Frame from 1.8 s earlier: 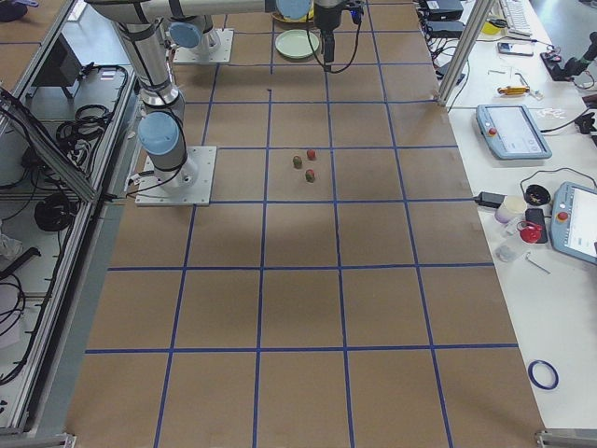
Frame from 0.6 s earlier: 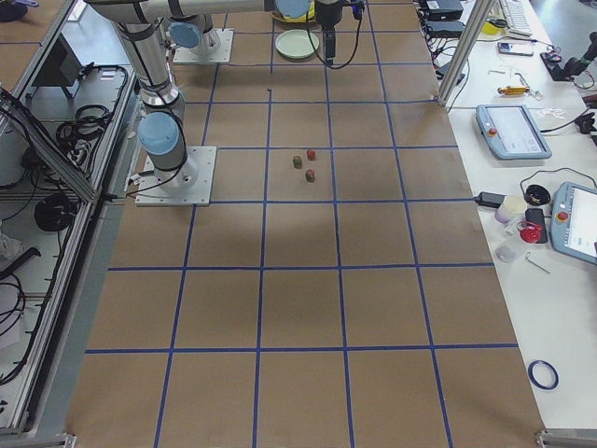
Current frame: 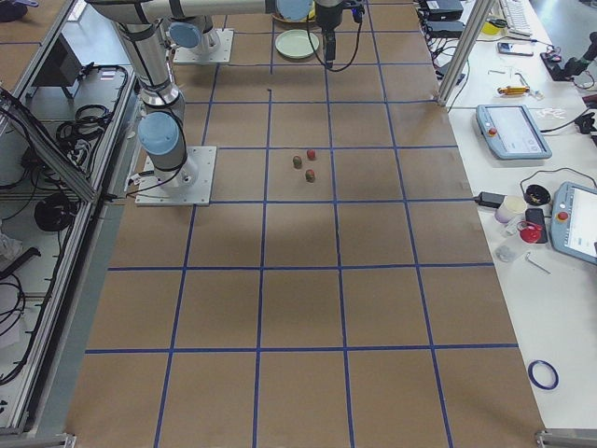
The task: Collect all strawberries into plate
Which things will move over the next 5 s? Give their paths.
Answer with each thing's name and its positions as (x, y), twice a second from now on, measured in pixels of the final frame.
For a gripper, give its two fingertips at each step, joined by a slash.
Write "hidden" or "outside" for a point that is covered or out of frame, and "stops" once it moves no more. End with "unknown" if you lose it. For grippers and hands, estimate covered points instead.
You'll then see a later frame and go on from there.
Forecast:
red strawberry with green top: (310, 175) (310, 175) (310, 175) (310, 175) (310, 175) (310, 175) (310, 175) (310, 175) (311, 152) (312, 122) (312, 97)
robot's right gripper: (326, 51)/(329, 68) (327, 54)/(330, 71) (330, 89)/(334, 107) (317, 140)/(323, 159) (306, 158)/(312, 177) (308, 162)/(314, 180) (307, 167)/(311, 181) (308, 172)/(310, 179) (323, 157)/(325, 164) (323, 117)/(323, 123) (311, 95)/(310, 101)

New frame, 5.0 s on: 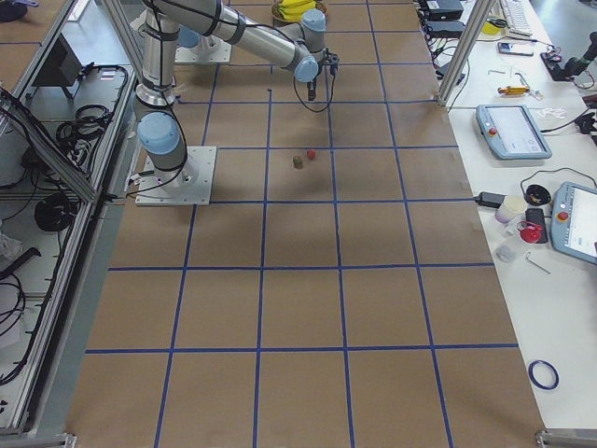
bright red strawberry: (311, 154) (311, 154) (311, 154) (311, 154) (311, 154) (311, 154) (312, 152) (316, 148) (316, 120) (312, 99) (306, 85)
robot's right gripper: (311, 95)/(310, 101) (311, 93)/(311, 99) (317, 88)/(317, 103) (321, 115)/(324, 131) (316, 137)/(321, 154) (308, 144)/(312, 160) (306, 151)/(309, 160) (312, 150)/(313, 156) (316, 120)/(317, 126) (308, 87)/(308, 93) (304, 83)/(304, 89)

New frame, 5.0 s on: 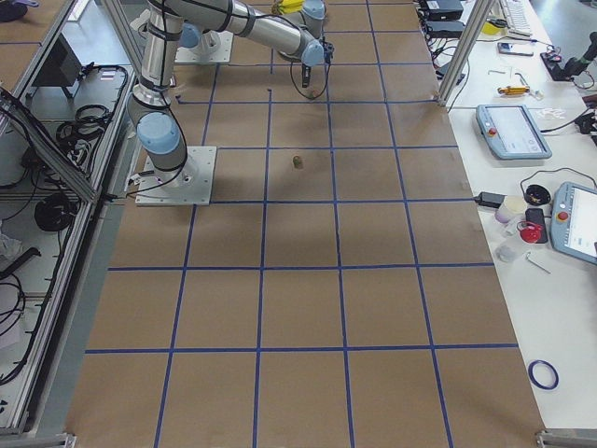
dark greenish strawberry: (298, 162) (298, 162) (298, 162) (298, 162) (298, 162) (298, 162) (298, 162) (298, 162) (299, 161) (304, 144) (312, 119)
robot's right gripper: (304, 83)/(304, 89) (302, 83)/(302, 89) (304, 80)/(304, 88) (311, 73)/(312, 88) (308, 100)/(311, 115) (302, 133)/(306, 148) (299, 148)/(304, 166) (296, 152)/(301, 168) (297, 158)/(299, 165) (308, 147)/(309, 154) (313, 117)/(312, 123)

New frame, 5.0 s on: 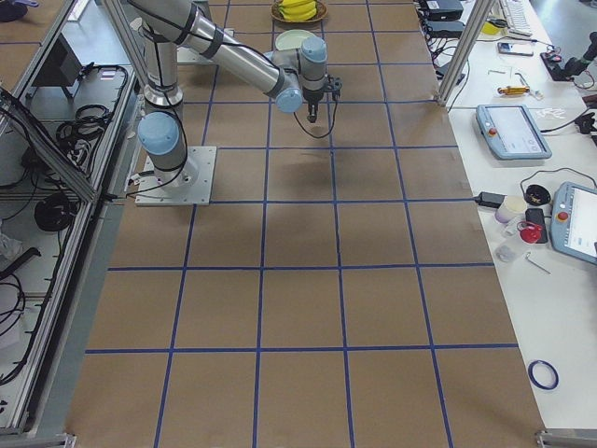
dark greenish strawberry: (312, 119) (307, 105) (302, 91) (297, 77) stops
robot's left gripper: outside/(321, 3) outside/(321, 3) outside/(321, 3) outside/(321, 3) outside/(320, 3) outside/(321, 3) outside/(320, 4) outside/(318, 7) outside/(317, 8) (316, 5)/(316, 18) (317, 20)/(317, 32)
robot's right gripper: (313, 117)/(312, 123) (307, 85)/(306, 91) (298, 77)/(297, 83) (297, 76)/(296, 81) (300, 74)/(299, 80) (299, 68)/(297, 83) (309, 73)/(306, 90) (319, 62)/(318, 79) (329, 59)/(329, 75) (323, 53)/(322, 70) (308, 59)/(307, 77)

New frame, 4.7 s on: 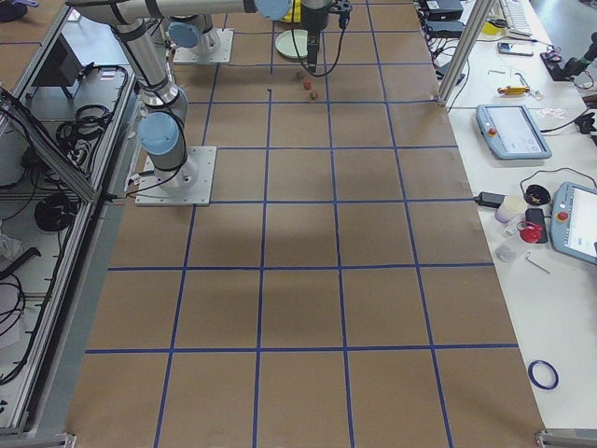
dark greenish strawberry: (299, 75) (299, 75) (299, 75) hidden hidden hidden hidden hidden (287, 38) stops
robot's left gripper: (317, 12)/(316, 24) (316, 29)/(317, 41) (308, 53)/(309, 64) (303, 67)/(304, 77) (300, 73)/(300, 82) (306, 70)/(306, 75) (308, 48)/(308, 52) (301, 41)/(300, 45) (303, 37)/(300, 49) (311, 52)/(311, 65) (312, 71)/(314, 83)

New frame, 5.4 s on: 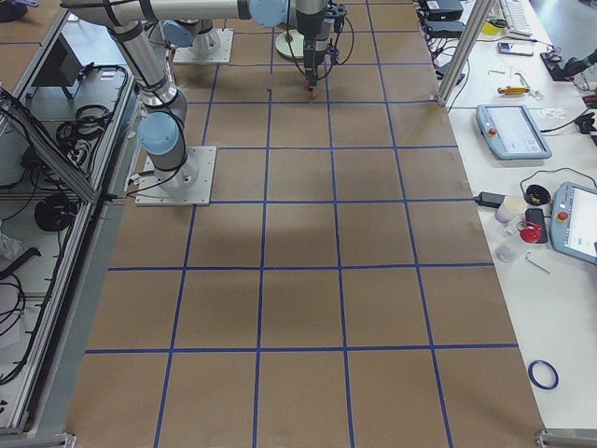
bright red strawberry: (307, 85) (308, 85) hidden (299, 39) (299, 41) (298, 45) stops
robot's left gripper: (309, 81)/(311, 92) (308, 85)/(309, 90) (310, 70)/(310, 75) (305, 43)/(304, 48) (297, 42)/(297, 46) (308, 39)/(308, 52) (315, 60)/(318, 73) (316, 80)/(321, 93) (313, 89)/(317, 102) (314, 94)/(316, 99) (314, 78)/(315, 84)

